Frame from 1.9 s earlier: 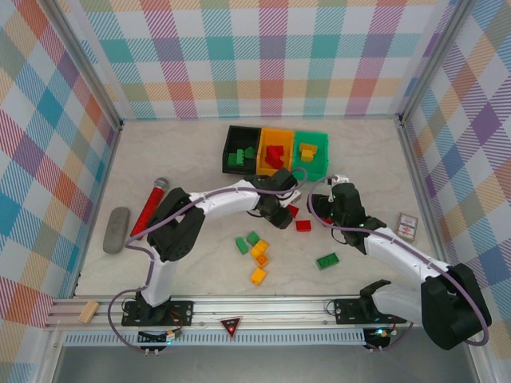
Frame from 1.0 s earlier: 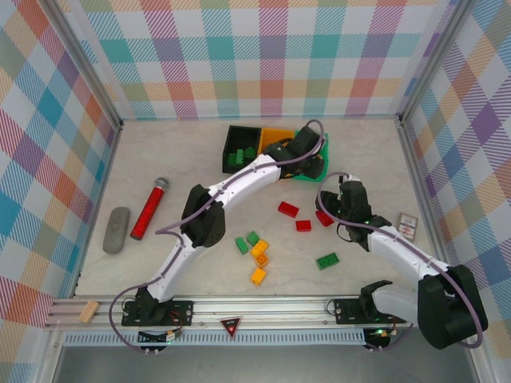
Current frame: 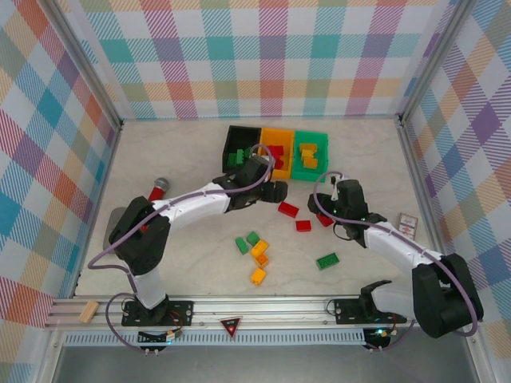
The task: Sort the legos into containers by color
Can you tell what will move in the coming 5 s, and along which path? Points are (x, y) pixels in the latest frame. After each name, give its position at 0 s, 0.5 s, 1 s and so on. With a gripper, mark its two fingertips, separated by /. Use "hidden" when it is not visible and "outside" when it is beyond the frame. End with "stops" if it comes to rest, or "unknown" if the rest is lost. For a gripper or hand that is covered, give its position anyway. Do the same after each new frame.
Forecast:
long red lego brick: (288, 209) (288, 209) (287, 213) (284, 205) (281, 186) (279, 165) (277, 152) stops
long red lego brick: (324, 217) (324, 217) (324, 217) (324, 217) (324, 217) (324, 217) (324, 217) hidden hidden (316, 207) (314, 205)
robot's left gripper: (261, 186)/(282, 189) (247, 202)/(268, 205) (221, 200)/(243, 201) (202, 200)/(223, 198) (204, 203)/(225, 202) (207, 203)/(228, 202) stops
robot's right gripper: (312, 199)/(328, 201) (288, 204)/(304, 202) (278, 211)/(291, 208) (279, 208)/(286, 206) (269, 150)/(276, 150) (273, 171)/(287, 169) (306, 214)/(322, 213) (318, 220)/(334, 222) (317, 221)/(331, 222) (318, 219)/(325, 219) (317, 218)/(319, 218)

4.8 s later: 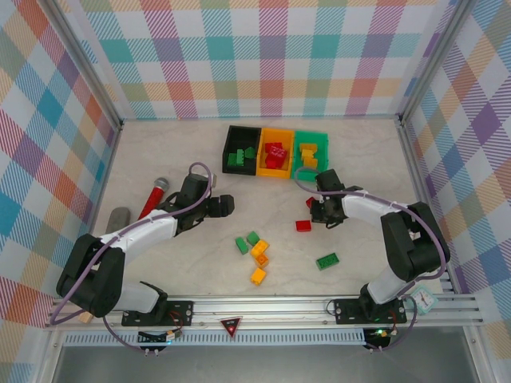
long red lego brick: (314, 205) (314, 205) (314, 205) (315, 204) (314, 203) (308, 203) (292, 177) (278, 155) (273, 147) stops
robot's right gripper: (316, 217)/(320, 217) (316, 218)/(318, 218) (313, 201)/(318, 202) (306, 201)/(320, 201) (304, 204)/(318, 205) (305, 205)/(311, 205) (287, 178)/(293, 179) (273, 147)/(280, 148) (273, 162)/(283, 164) (288, 193)/(300, 194) (298, 211)/(310, 212)

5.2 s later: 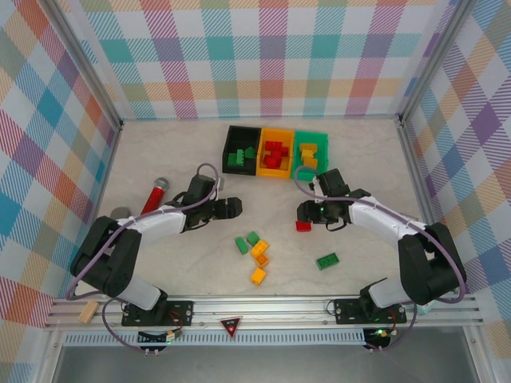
short red lego brick: (303, 226) (303, 226) hidden hidden hidden hidden (271, 154) stops
robot's left gripper: (219, 208)/(238, 206) (242, 195)/(260, 194) (246, 200)/(263, 200) (247, 200)/(264, 199) (246, 201)/(263, 200) (242, 201)/(259, 200) (241, 201)/(259, 200) (241, 201)/(259, 200) (240, 199)/(258, 198) (238, 210)/(258, 212) (242, 250)/(263, 258)
robot's right gripper: (300, 216)/(313, 216) (296, 224)/(310, 223) (294, 227)/(310, 225) (294, 227)/(301, 226) (278, 214)/(284, 213) (262, 152)/(268, 151) (262, 139)/(275, 139) (269, 167)/(282, 166) (287, 191)/(301, 189) (294, 204)/(309, 202) (296, 205)/(310, 203)

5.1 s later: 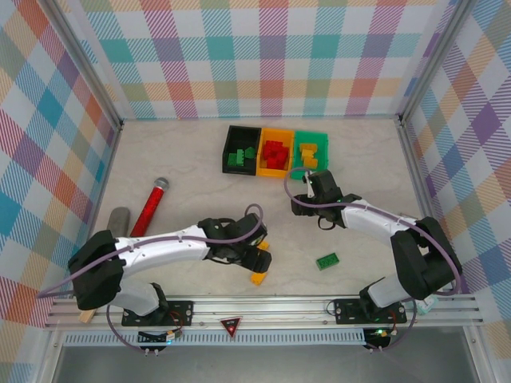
robot's left gripper: (243, 255)/(264, 264) (254, 259)/(273, 269) (257, 256)/(267, 262) (258, 223)/(264, 225) (262, 201)/(268, 202) (301, 159)/(307, 159) (307, 148)/(312, 147) (271, 190)/(278, 191) (251, 243)/(266, 251) (255, 253)/(269, 261) (259, 257)/(267, 262)
robot's right gripper: (296, 204)/(310, 202) (295, 204)/(310, 202) (296, 203)/(311, 201) (301, 201)/(316, 200) (309, 198)/(325, 199) (323, 197)/(338, 201) (321, 197)/(336, 201) (320, 196)/(335, 200) (317, 200)/(331, 204) stops

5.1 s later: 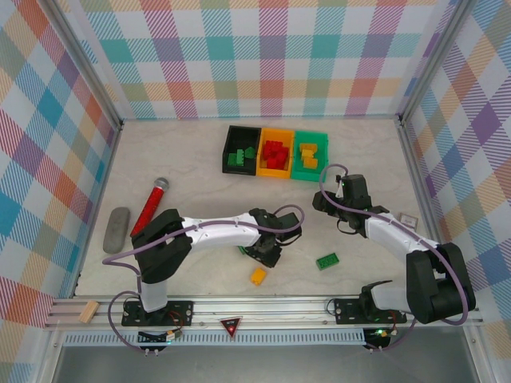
robot's left gripper: (259, 256)/(267, 261) (274, 228)/(282, 232) (292, 166)/(300, 168) (303, 154)/(312, 155) (283, 166)/(303, 169) (246, 185)/(264, 185) (222, 195)/(240, 193) (215, 197)/(232, 193) (216, 199)/(232, 195) (220, 202)/(235, 198) (220, 202)/(235, 198)
robot's right gripper: (316, 199)/(330, 203) (316, 199)/(330, 204) (319, 195)/(333, 199) (319, 198)/(333, 202) (316, 198)/(329, 202) (287, 210)/(299, 210) (259, 247)/(279, 234) (255, 259)/(272, 240) (253, 259)/(266, 242) (254, 256)/(264, 244) (255, 242)/(265, 231)

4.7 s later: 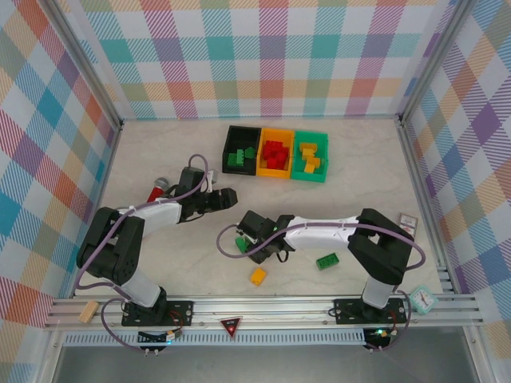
robot's right gripper: (254, 253)/(264, 241) (267, 219)/(279, 212) (296, 158)/(308, 159) (292, 148)/(311, 152) (289, 174)/(308, 176) (274, 209)/(294, 204) (257, 255)/(274, 239) (253, 286)/(267, 265) (253, 284)/(265, 268) (254, 280)/(262, 270) (249, 276)/(257, 266)

